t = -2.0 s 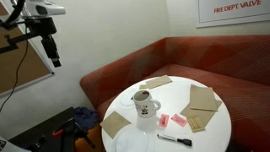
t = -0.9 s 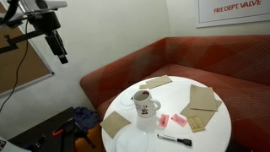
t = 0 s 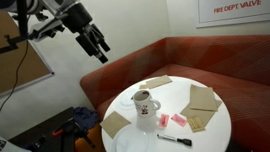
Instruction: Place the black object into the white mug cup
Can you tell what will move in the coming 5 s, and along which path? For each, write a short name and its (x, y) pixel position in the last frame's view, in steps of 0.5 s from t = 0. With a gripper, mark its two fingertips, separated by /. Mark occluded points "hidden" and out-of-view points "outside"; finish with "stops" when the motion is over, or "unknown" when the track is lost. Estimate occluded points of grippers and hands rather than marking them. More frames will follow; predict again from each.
black and white marker: (175, 139) (175, 139) (175, 139) (175, 139) (175, 139) (175, 139) (175, 139) (175, 139) (175, 138) (176, 136) (175, 120)
gripper: (106, 61)/(108, 51) (122, 74)/(127, 59) (134, 94)/(141, 74) (149, 119)/(156, 94) (155, 126)/(162, 104) (161, 134)/(168, 112) (168, 139)/(174, 118) (172, 147)/(178, 126) (176, 146)/(179, 134) (179, 140)/(179, 138) (180, 124)/(180, 121)

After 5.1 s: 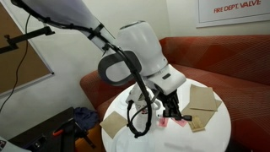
black and white marker: (175, 117) (165, 95) (152, 75) (146, 62) (144, 51) (140, 50) (136, 56) (134, 61) (134, 64) (135, 66) (135, 70)
gripper: (179, 120)/(179, 118) (169, 95)/(169, 93) (156, 74)/(155, 73) (150, 60)/(149, 60) (146, 49)/(145, 48) (143, 46)/(143, 46) (137, 54)/(137, 54) (135, 60)/(136, 59) (135, 62)/(136, 62) (137, 64)/(137, 63) (135, 69)/(136, 68)

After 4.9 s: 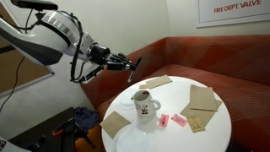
black and white marker: (135, 70) (135, 73) (137, 77) (140, 72) (141, 80) (141, 86) (142, 91) (143, 102) stops
gripper: (135, 69)/(136, 68) (135, 72)/(135, 71) (137, 76)/(138, 75) (141, 70)/(141, 69) (141, 80)/(142, 79) (143, 85)/(143, 83) (143, 90)/(144, 89) (141, 95)/(144, 88) (139, 89)/(143, 82) (140, 73)/(144, 66) (142, 66)/(146, 57)

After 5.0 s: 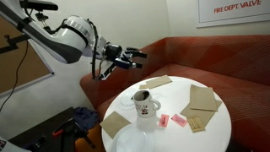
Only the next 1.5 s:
gripper: (142, 66)/(146, 57) (140, 72)/(144, 60) (137, 73)/(140, 60) (132, 75)/(133, 62)

